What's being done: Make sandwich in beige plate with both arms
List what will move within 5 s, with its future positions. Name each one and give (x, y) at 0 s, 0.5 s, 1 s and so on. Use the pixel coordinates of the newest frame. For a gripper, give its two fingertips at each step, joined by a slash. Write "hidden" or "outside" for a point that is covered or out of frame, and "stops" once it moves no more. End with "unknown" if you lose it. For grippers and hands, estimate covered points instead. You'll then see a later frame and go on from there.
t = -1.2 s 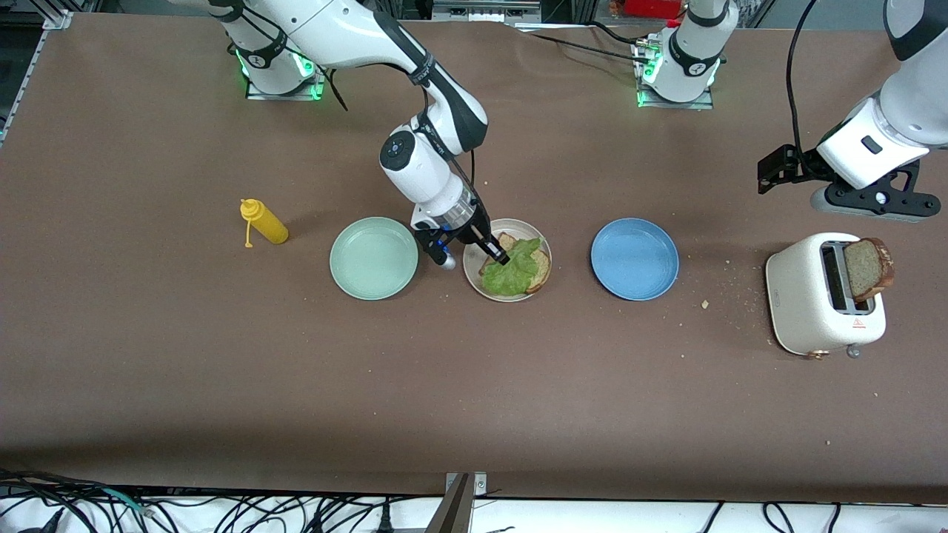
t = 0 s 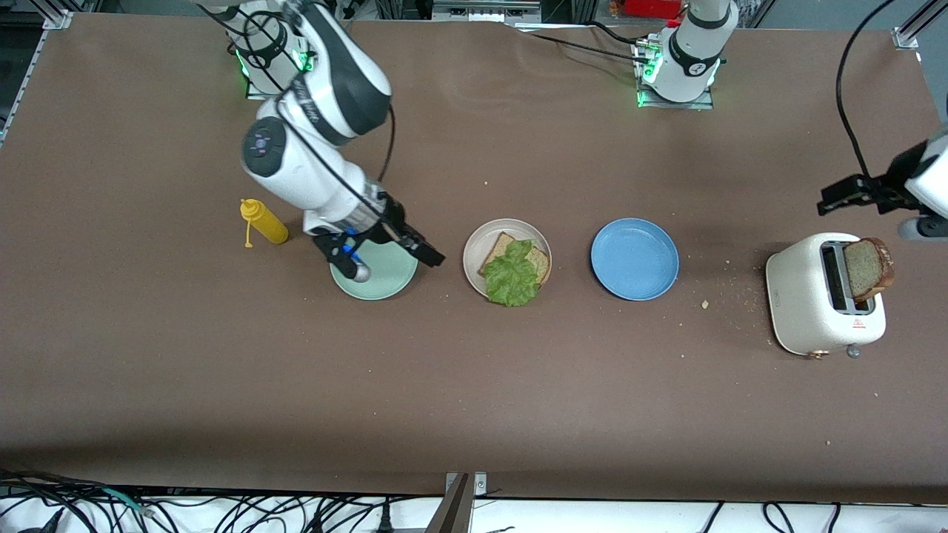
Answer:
toasted bread slice: (867, 269) (867, 269) (867, 269) (862, 262) (854, 249) (734, 227) (599, 221) (527, 245) (516, 252) (522, 253) (526, 253)
robot's left gripper: (822, 210)/(877, 209) (857, 259)/(908, 259) (851, 267)/(884, 268) (870, 264)/(875, 264) (884, 241)/(890, 242) (756, 212)/(760, 214) (601, 226)/(603, 228) (541, 246)/(542, 247) (532, 254)/(533, 256) (535, 256)/(544, 271) (563, 262)/(578, 285)
robot's right gripper: (407, 234)/(437, 260) (282, 239)/(324, 255) (167, 255)/(217, 261) (127, 255)/(184, 259) (96, 233)/(157, 237) (74, 213)/(137, 219) (61, 212)/(123, 221) (53, 210)/(116, 220) (43, 207)/(107, 217) (48, 207)/(111, 217) (57, 208)/(120, 217)

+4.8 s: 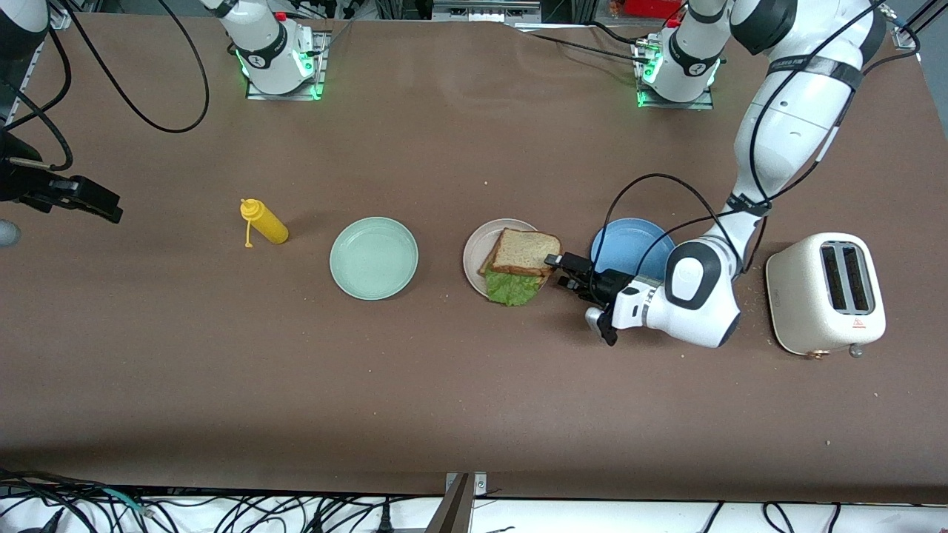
robot's left gripper: (547, 258)/(559, 279) (592, 264)/(614, 290) (707, 241)/(747, 273) (750, 208)/(809, 223) (760, 198)/(819, 211) (759, 193)/(818, 203) (774, 193)/(833, 201) stops

